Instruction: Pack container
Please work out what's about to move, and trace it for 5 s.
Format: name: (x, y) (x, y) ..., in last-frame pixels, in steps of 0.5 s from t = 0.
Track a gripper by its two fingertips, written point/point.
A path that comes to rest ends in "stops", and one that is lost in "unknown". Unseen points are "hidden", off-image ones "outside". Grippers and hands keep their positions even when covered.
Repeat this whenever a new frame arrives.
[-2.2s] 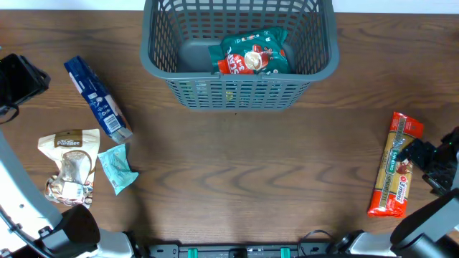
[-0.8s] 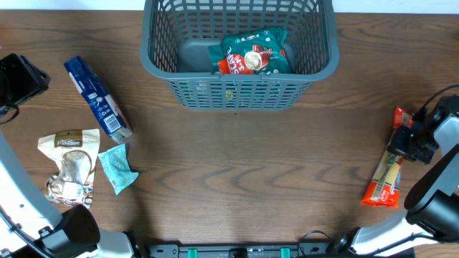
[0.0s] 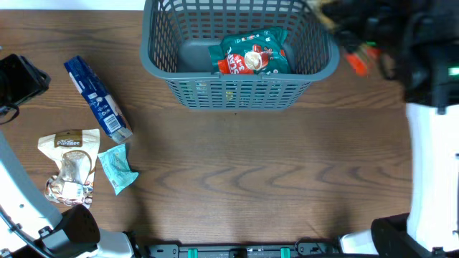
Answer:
orange spaghetti packet: (336, 29) (252, 27) (245, 48) (236, 63) (227, 66) stops
blue tissue multipack: (98, 99) (98, 99) (98, 99) (98, 99) (98, 99) (98, 99) (98, 99) (98, 99) (98, 99) (100, 102) (138, 80)
robot's left gripper: (20, 97)/(43, 81) (21, 98)/(44, 82) (21, 98)/(44, 82) (21, 98)/(44, 82) (33, 93)/(57, 79) (66, 72)/(89, 59) (81, 112)/(106, 90) (94, 119)/(118, 96) (99, 123)/(121, 102) (109, 117)/(112, 114) (86, 67)/(89, 64)
robot's right gripper: outside (249, 18)/(250, 16) (236, 51)/(236, 50) (223, 50)/(237, 15) (404, 10)/(452, 23) (379, 62)/(415, 79) (345, 89)/(378, 100) (342, 89)/(375, 97) (342, 92)/(375, 100) stops

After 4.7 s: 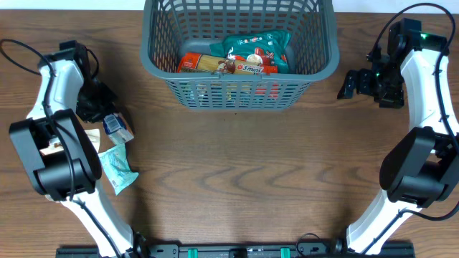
blue tissue multipack: (101, 104) (162, 64) (223, 23) (247, 25) (246, 54) (240, 36) stops
robot's left gripper: (109, 118)/(111, 116) (76, 19)/(80, 17) (199, 6)/(203, 11) (227, 26)/(229, 30) (222, 27)/(235, 59) (209, 7)/(235, 39) (66, 66)/(121, 69) (57, 136)/(101, 114) (103, 163)/(134, 142) (111, 177)/(139, 156) (113, 182)/(139, 162)
robot's right gripper: (342, 94)/(375, 102) (341, 94)/(375, 102) (341, 97)/(375, 105) (339, 96)/(373, 104) (339, 96)/(373, 104) (339, 97)/(373, 104) (339, 98)/(373, 105) (348, 87)/(381, 95) stops

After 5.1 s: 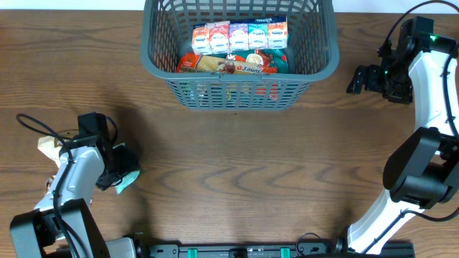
small teal packet: (120, 168) (123, 163) (170, 97) (217, 32) (222, 43) (202, 59) (197, 59) stops
robot's left gripper: (118, 179)/(134, 165) (129, 170)/(130, 170) (108, 62)/(108, 62) (200, 14)/(200, 15) (209, 36)/(214, 46) (201, 32)/(212, 52) (88, 48)/(129, 63) outside/(44, 111) (47, 163)/(85, 153) (67, 171)/(100, 166) (75, 165)/(89, 163)

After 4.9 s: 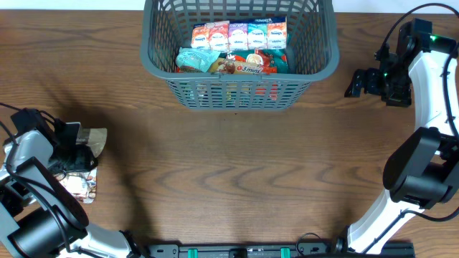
beige and brown pouch: (77, 164) (83, 159) (101, 67) (166, 38) (240, 37) (247, 47) (242, 64) stops
robot's left gripper: (73, 166)/(92, 163) (84, 164)/(85, 164) (91, 66)/(93, 66) outside (234, 28)/(234, 30) (224, 14)/(240, 48) (116, 10)/(165, 28) (74, 85)/(132, 93) (113, 137)/(157, 145) (109, 144)/(153, 147) (108, 144)/(152, 147)
robot's right gripper: (349, 92)/(382, 100) (350, 92)/(384, 99) (351, 92)/(384, 100) (350, 92)/(384, 100) (349, 93)/(383, 100) (350, 87)/(384, 95) (367, 17)/(409, 18) (373, 54)/(422, 56) (367, 114)/(418, 117) (326, 157)/(365, 155) (324, 158)/(362, 156)

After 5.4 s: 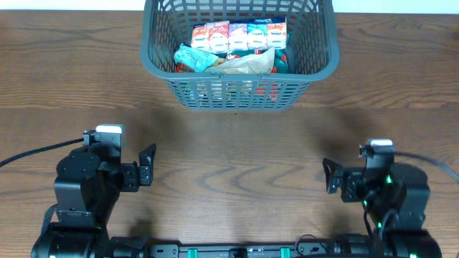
robot's left gripper: (108, 144)/(152, 147) (108, 145)/(152, 147) (108, 145)/(152, 147) (108, 145)/(152, 147) (108, 145)/(152, 147) (110, 144)/(154, 149) (129, 147)/(167, 154) (127, 144)/(166, 152) stops
robot's right gripper: (331, 159)/(371, 158) (327, 156)/(368, 151) (319, 148)/(359, 142) stops

